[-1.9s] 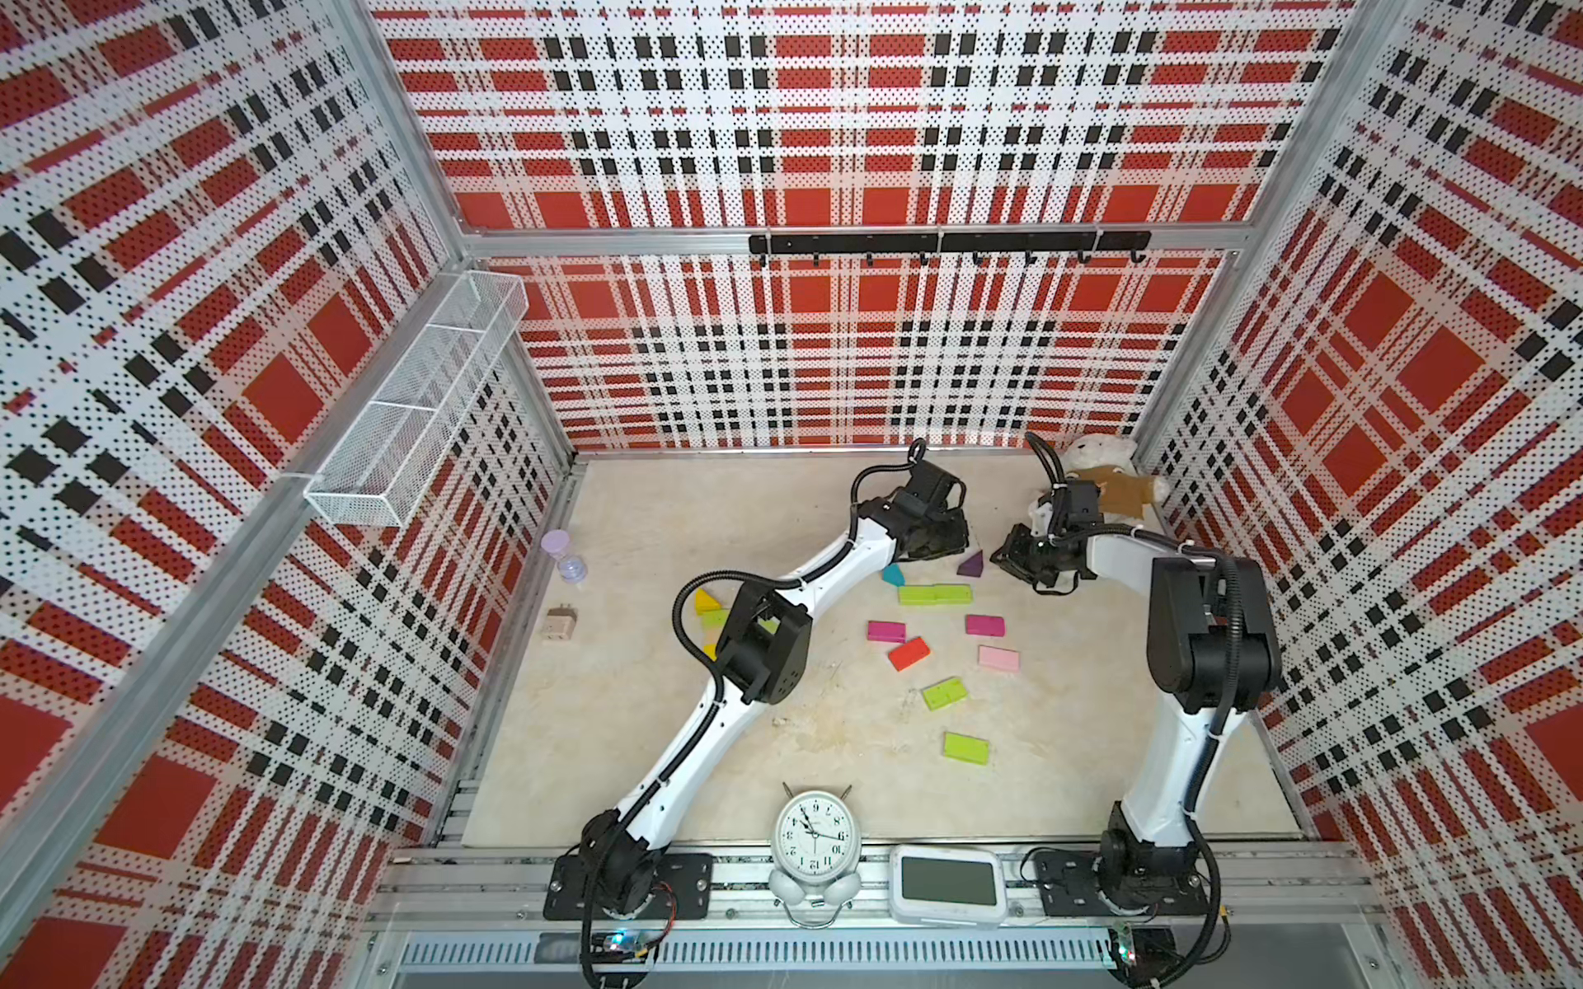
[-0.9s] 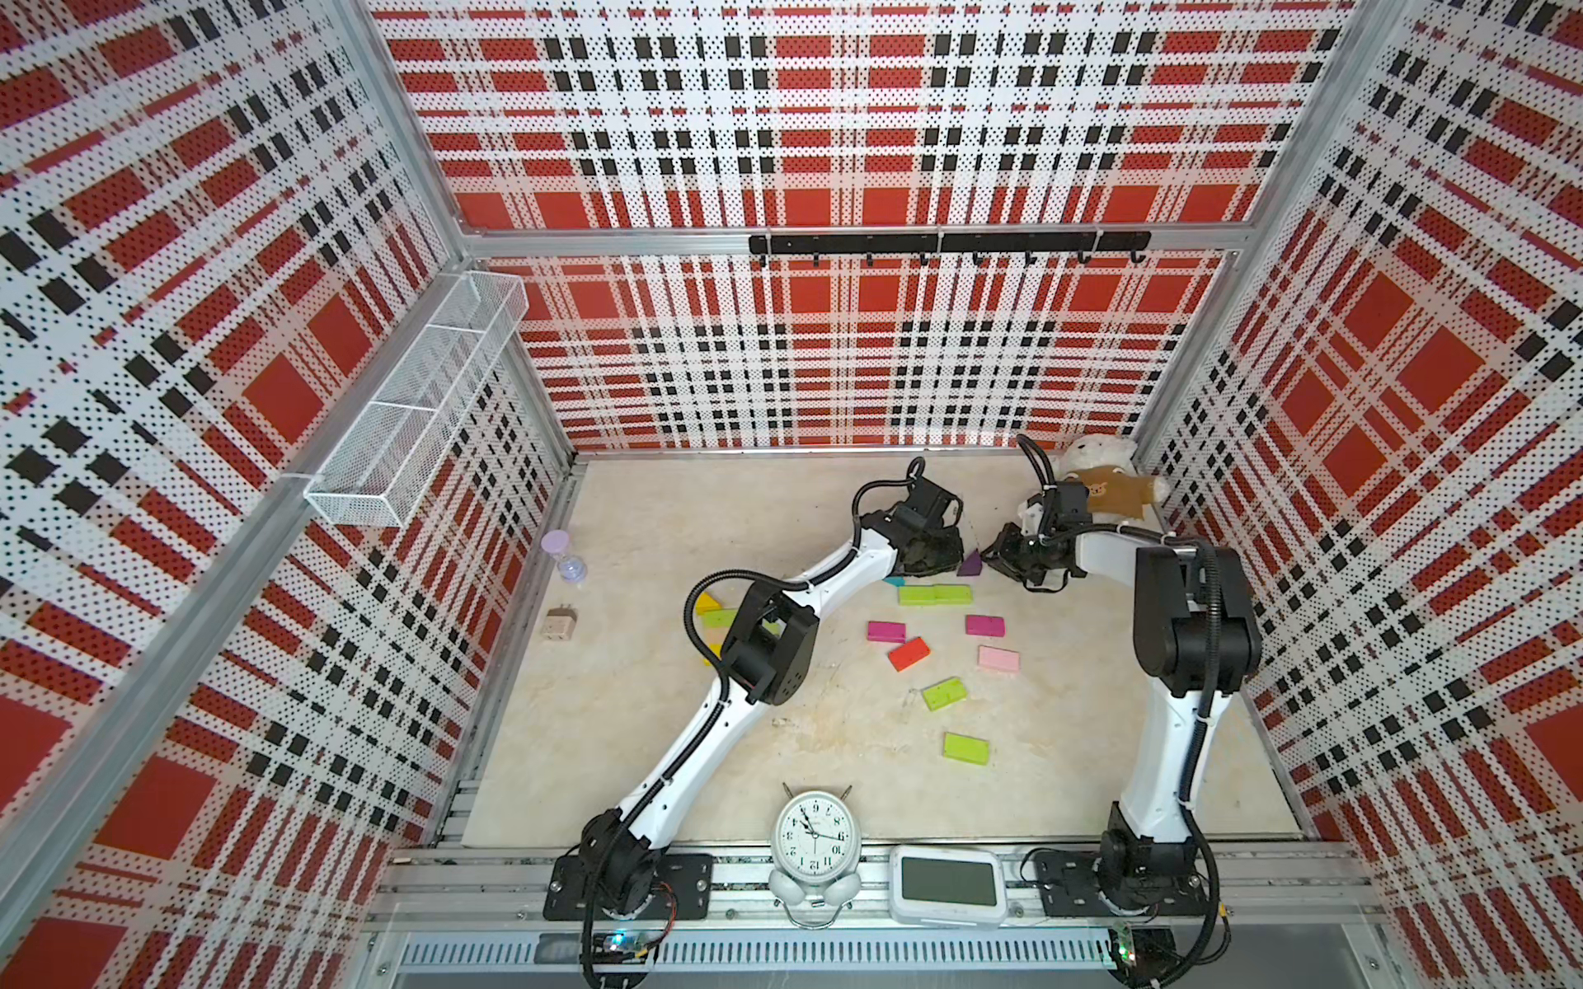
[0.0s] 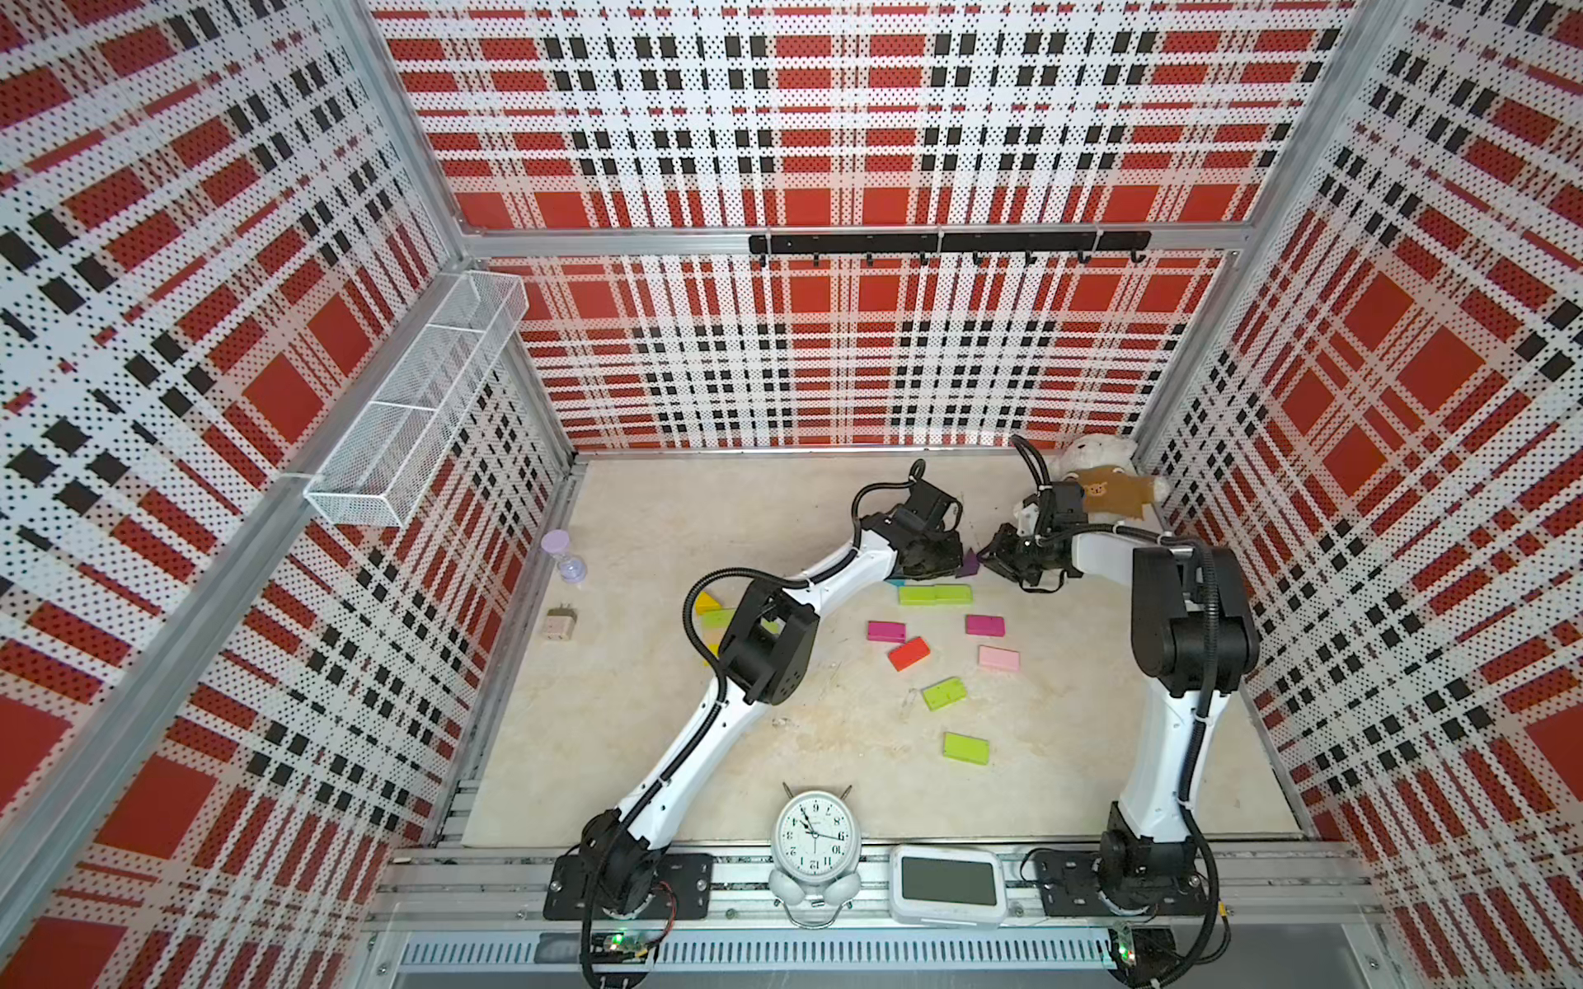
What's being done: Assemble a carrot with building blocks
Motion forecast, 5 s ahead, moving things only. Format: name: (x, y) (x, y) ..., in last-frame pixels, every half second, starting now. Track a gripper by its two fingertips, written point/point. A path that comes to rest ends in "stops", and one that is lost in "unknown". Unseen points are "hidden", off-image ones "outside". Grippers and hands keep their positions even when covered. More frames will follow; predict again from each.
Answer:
robot's left gripper: (957, 566)/(963, 565) (959, 569)/(964, 568) (959, 570)/(964, 569) (961, 571)/(966, 570) (961, 571)/(966, 571) (962, 572)/(966, 571) (960, 569)/(965, 569) (946, 536)/(953, 535) (854, 497)/(879, 487) (816, 558)/(838, 548) (738, 553)/(760, 537)
robot's right gripper: (975, 557)/(983, 563) (975, 558)/(983, 564) (975, 560)/(982, 566) (975, 562)/(982, 568) (975, 563)/(982, 569) (975, 563)/(983, 568) (976, 562)/(983, 568) (983, 541)/(991, 547) (970, 533)/(984, 540) (904, 583)/(931, 588) (865, 639)/(911, 636)

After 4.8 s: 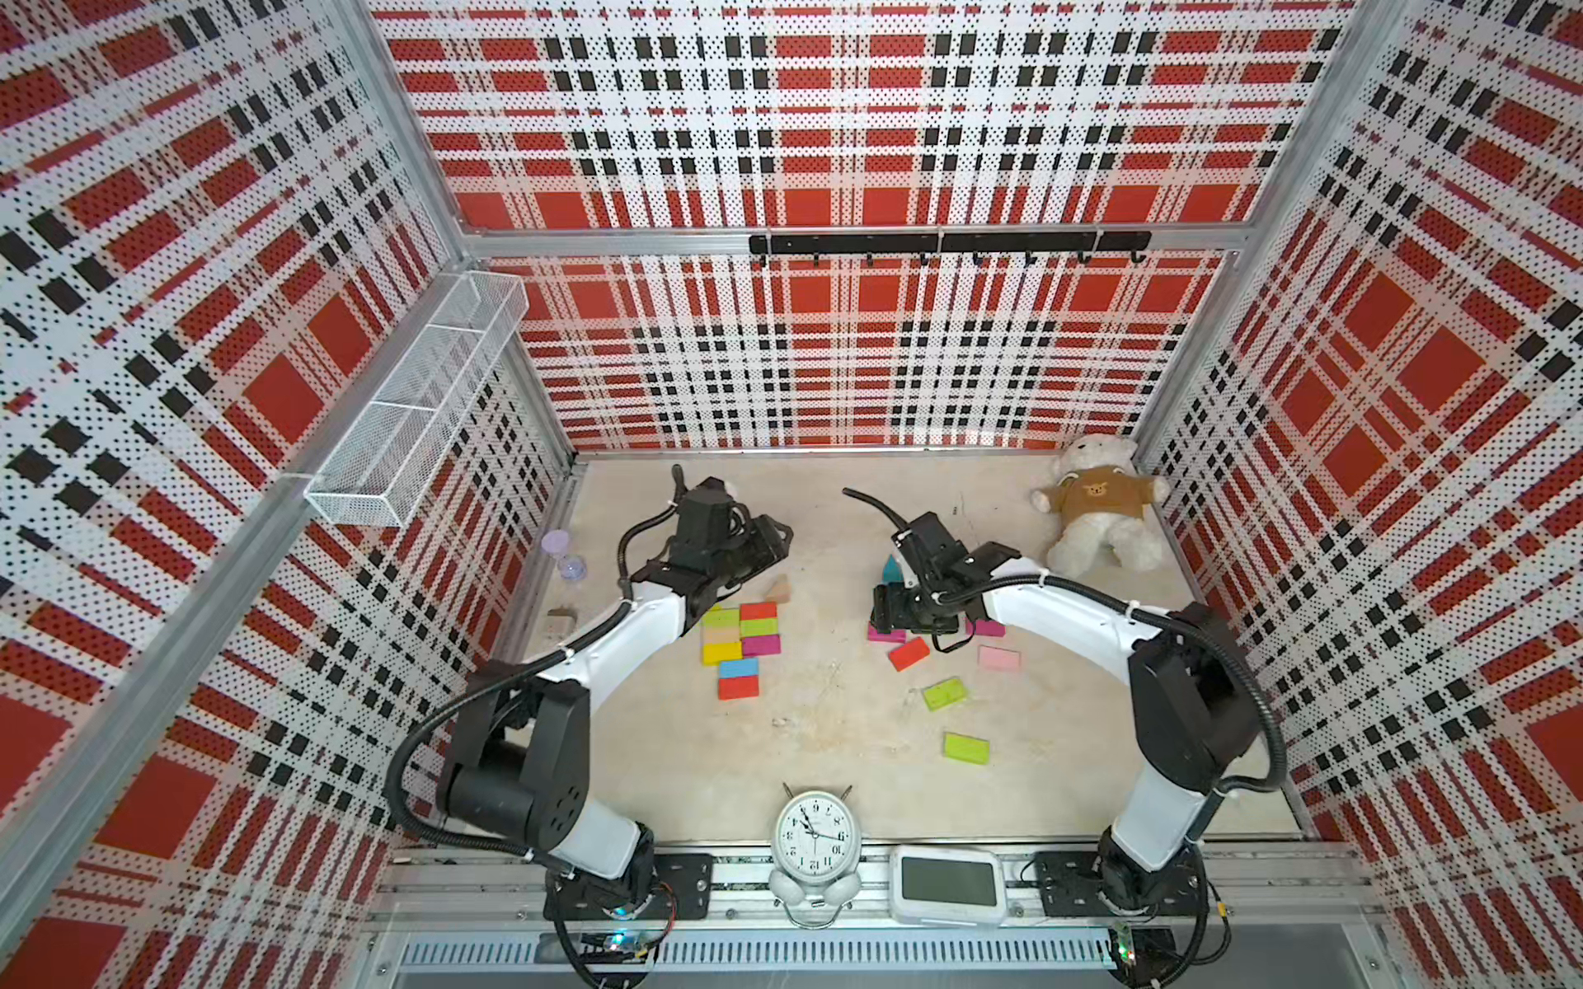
magenta block: (886, 630) (886, 630) (886, 630) (891, 629) (910, 627) (921, 622) (922, 618) stops
robot's left gripper: (768, 546)/(790, 531) (732, 561)/(753, 544) (734, 564)/(755, 547) (767, 574)/(790, 563) (799, 599)/(826, 602) (824, 604)/(850, 613) stops
robot's right gripper: (872, 621)/(915, 622) (861, 627)/(907, 624) (863, 631)/(904, 628) (869, 631)/(903, 629) (893, 631)/(926, 630) (902, 626)/(935, 624) (904, 617)/(937, 614) stops

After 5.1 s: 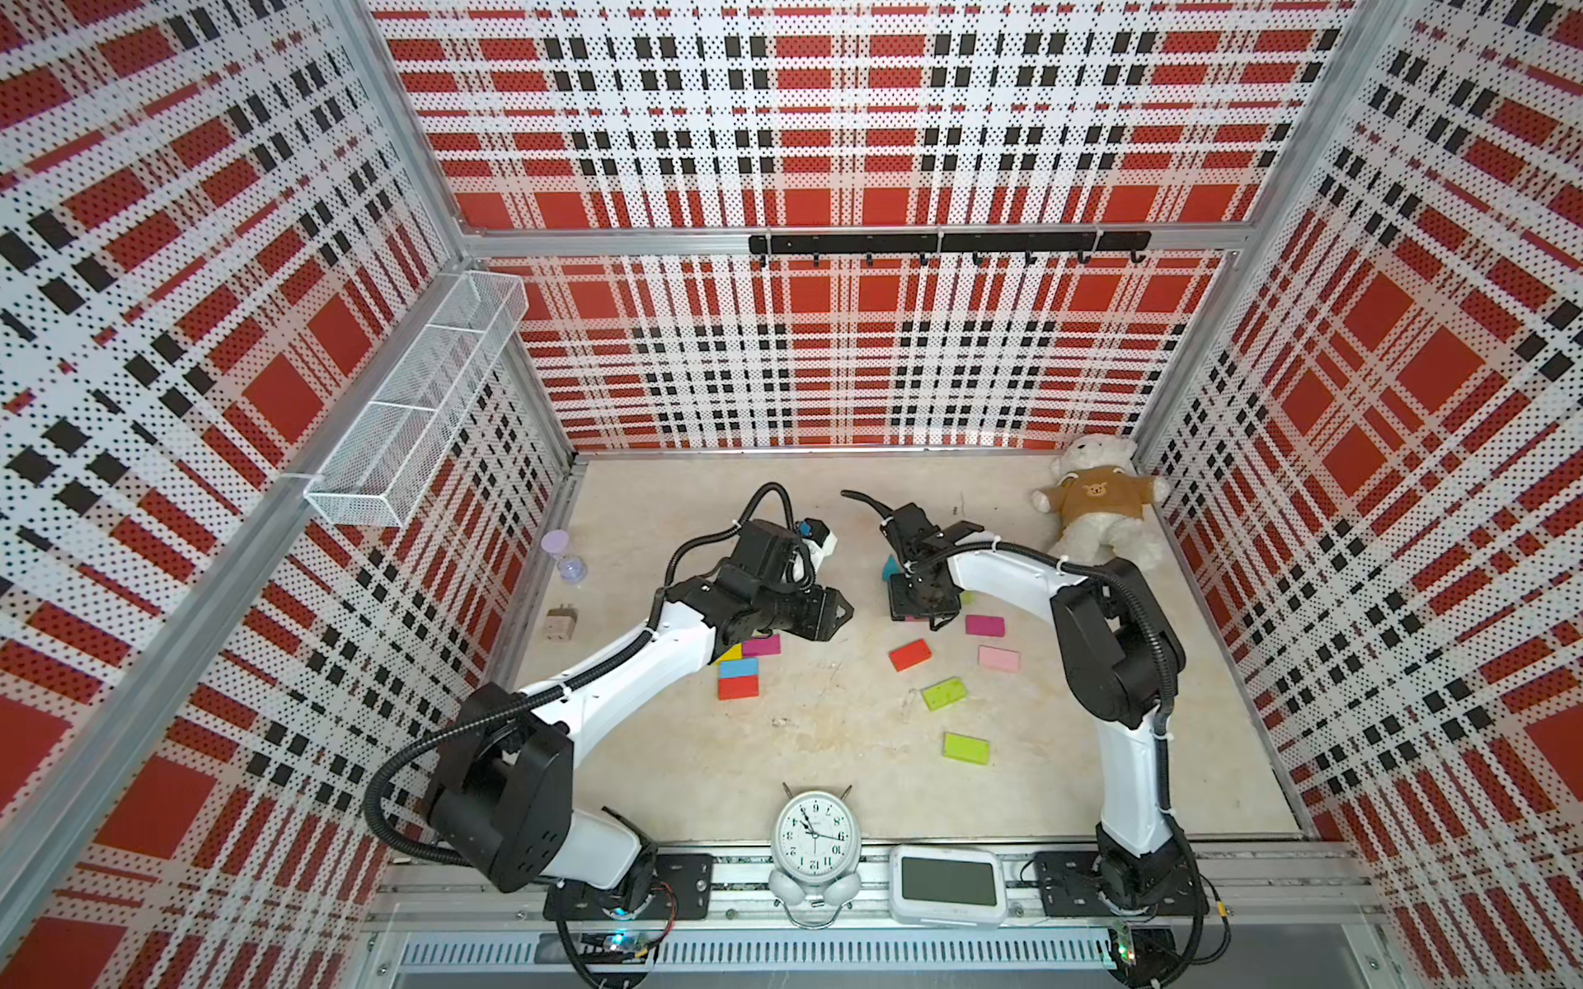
robot's right gripper: (900, 611)/(932, 609) (900, 611)/(932, 609) (899, 611)/(934, 609) (898, 609)/(938, 607) (933, 595)/(977, 597) (964, 613)/(1006, 616) (963, 618)/(998, 619) (958, 615)/(991, 617) (943, 610)/(976, 612) (937, 605)/(976, 609) (956, 616)/(989, 618)

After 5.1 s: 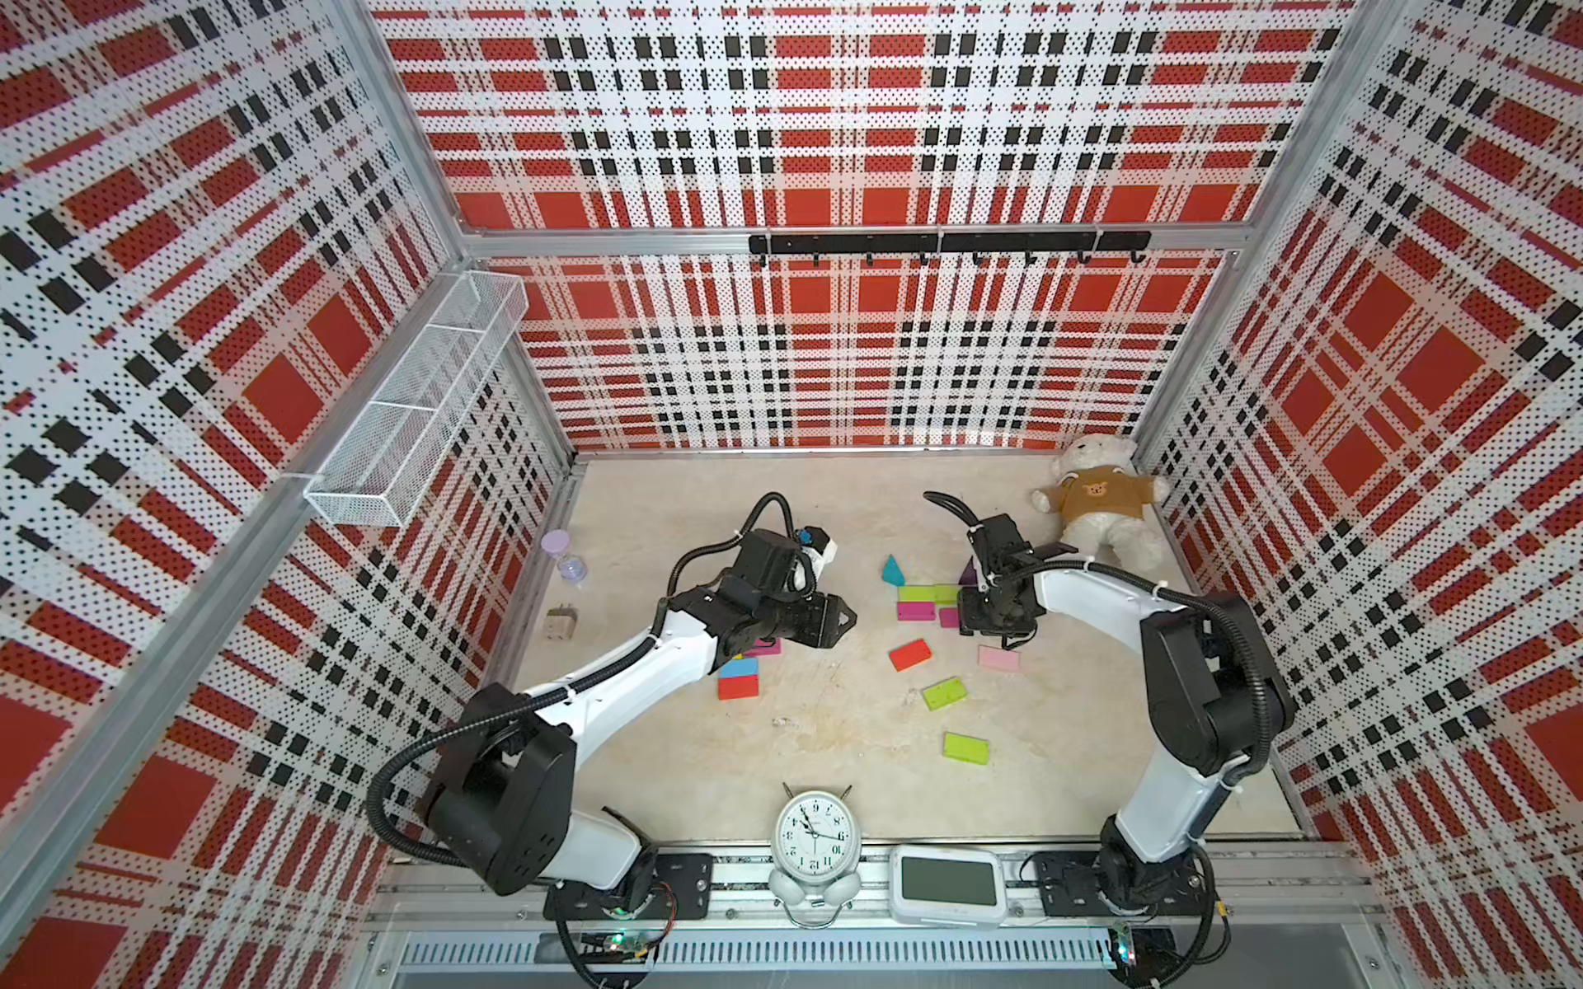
robot's right gripper: (960, 626)/(993, 627) (957, 625)/(987, 623) (951, 624)/(980, 622) (944, 622)/(972, 620) (943, 619)/(970, 618) (950, 601)/(981, 600) (902, 650)/(942, 642) (891, 669)/(933, 658) (893, 662)/(928, 649) (899, 648)/(933, 644) (897, 640)/(932, 641)

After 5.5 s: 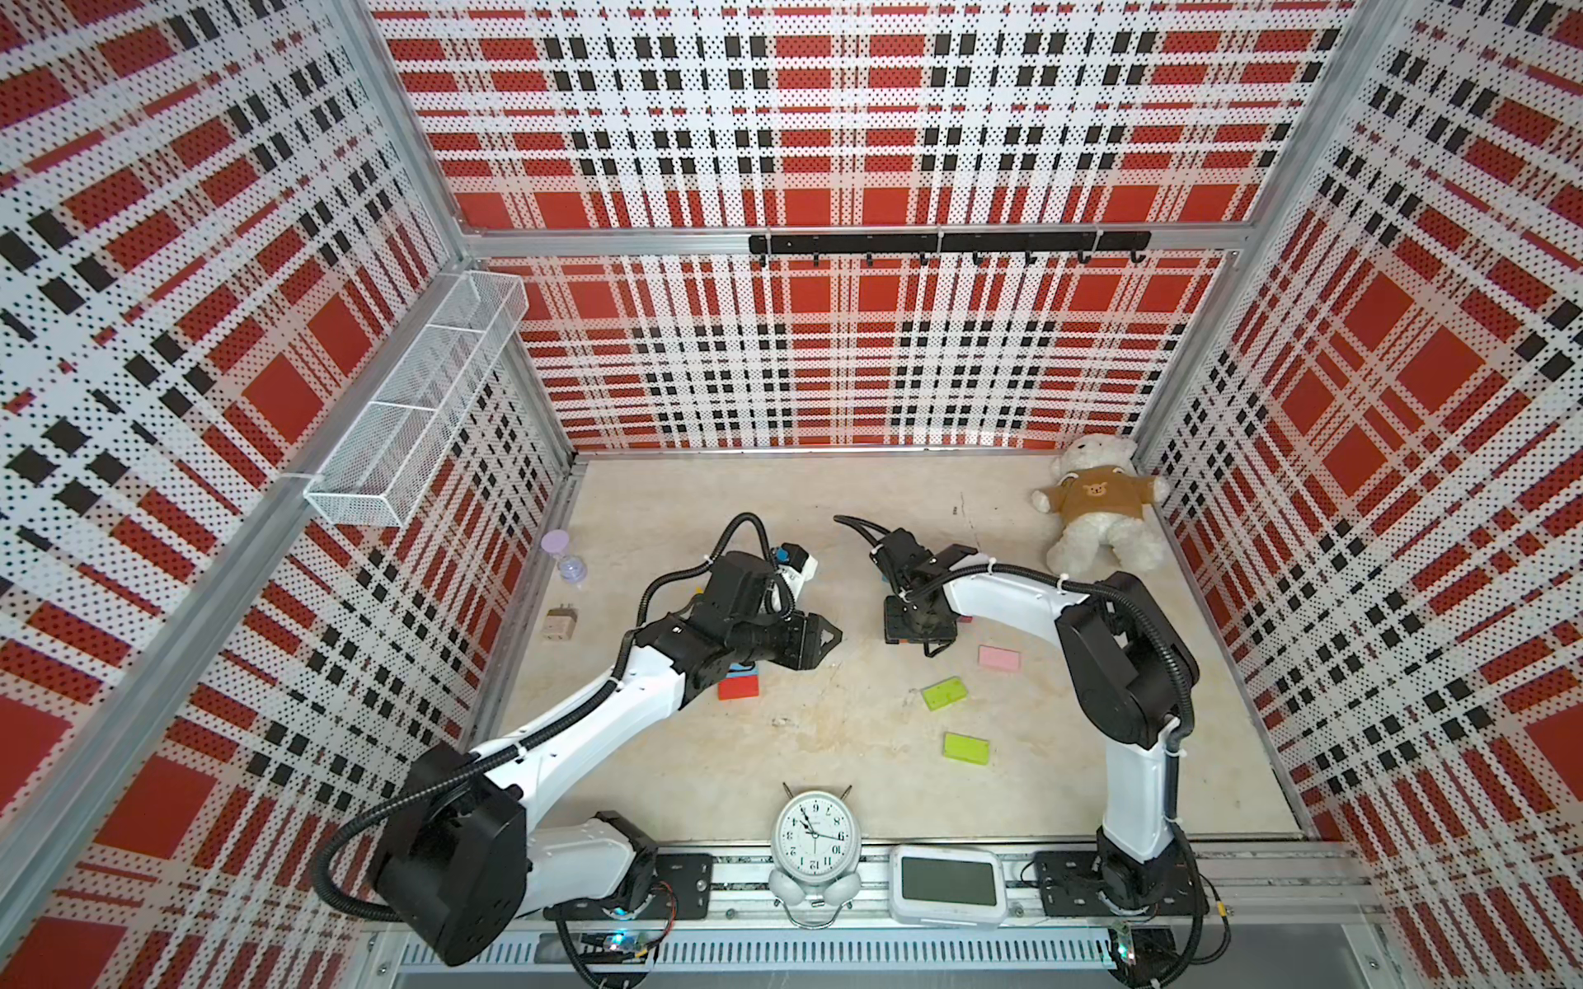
light pink block: (997, 658) (997, 658) (997, 658) (997, 658) (997, 658) (997, 658) (997, 658) (997, 658) (997, 656) (983, 643) (966, 634)
robot's right gripper: (896, 633)/(931, 633) (902, 633)/(937, 632) (901, 631)/(935, 630) (898, 629)/(934, 628) (897, 627)/(939, 627) (931, 620)/(977, 624) (974, 648)/(1023, 657) (977, 649)/(1022, 656) (980, 654)/(1015, 661) (958, 637)/(992, 643) (944, 630)/(977, 633)

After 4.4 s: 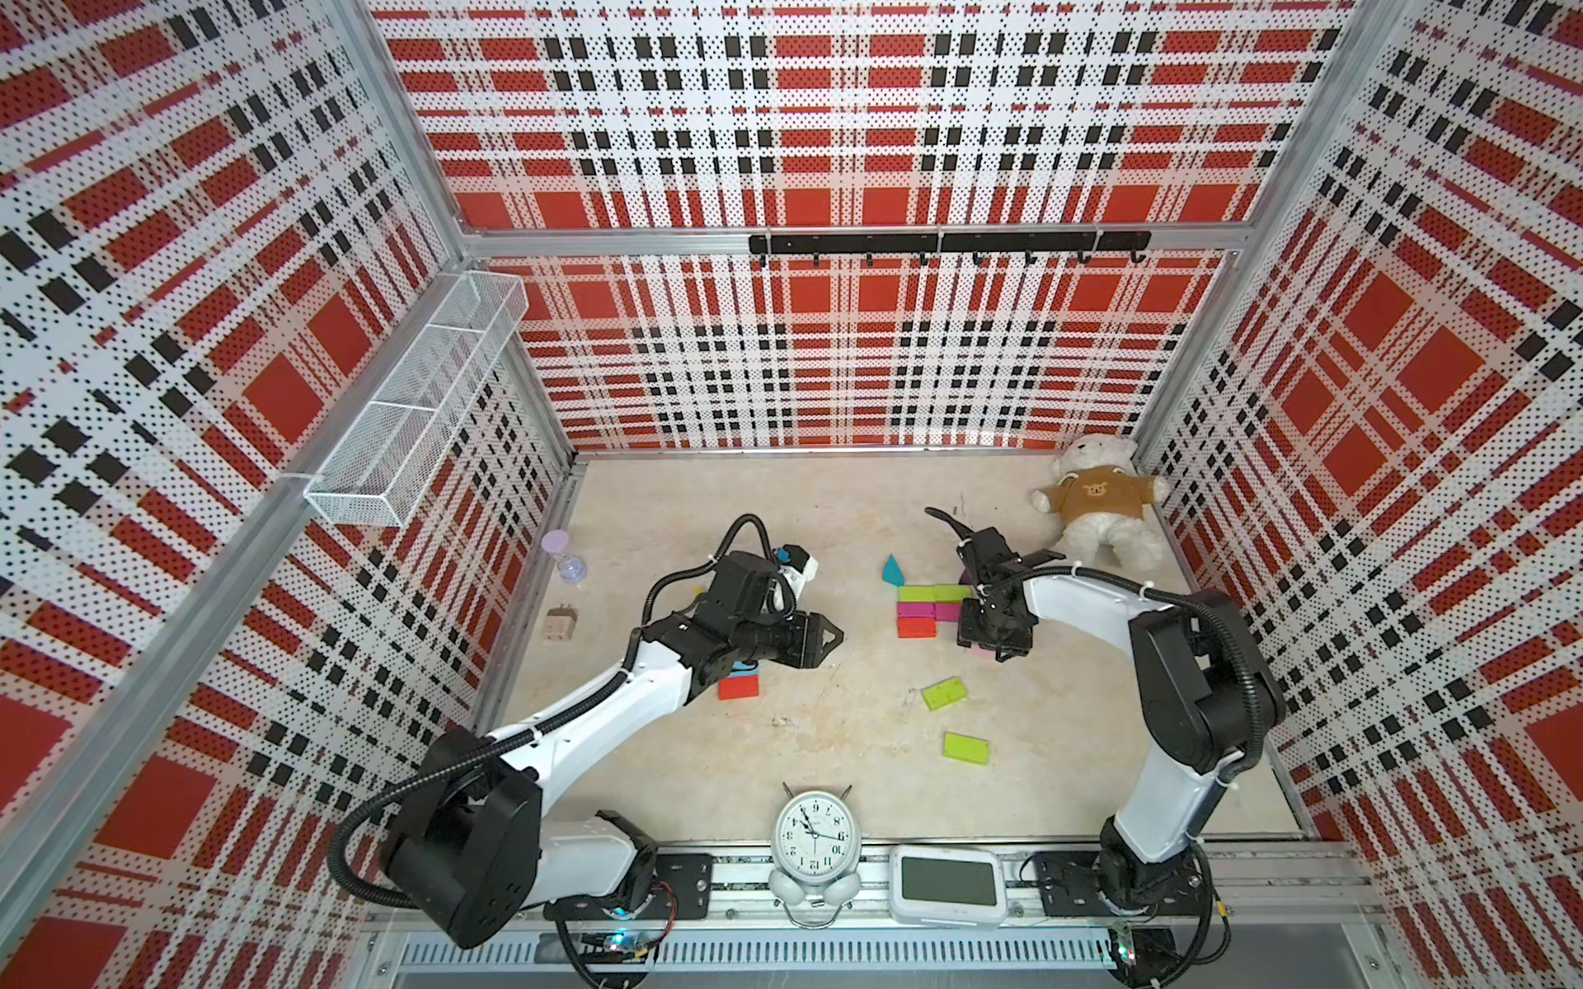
light pink block: (987, 645) (967, 635) (960, 630) stops
robot's left gripper: (817, 631)/(843, 638) (816, 633)/(842, 639) (815, 635)/(840, 641) (814, 634)/(840, 640) (823, 639)/(845, 644) (854, 640)/(865, 641) (884, 634)/(889, 635) stops
robot's right gripper: (964, 642)/(999, 648) (946, 631)/(979, 635) (938, 626)/(972, 629) (934, 625)/(974, 629) (954, 618)/(986, 622) (983, 633)/(1009, 640) stops

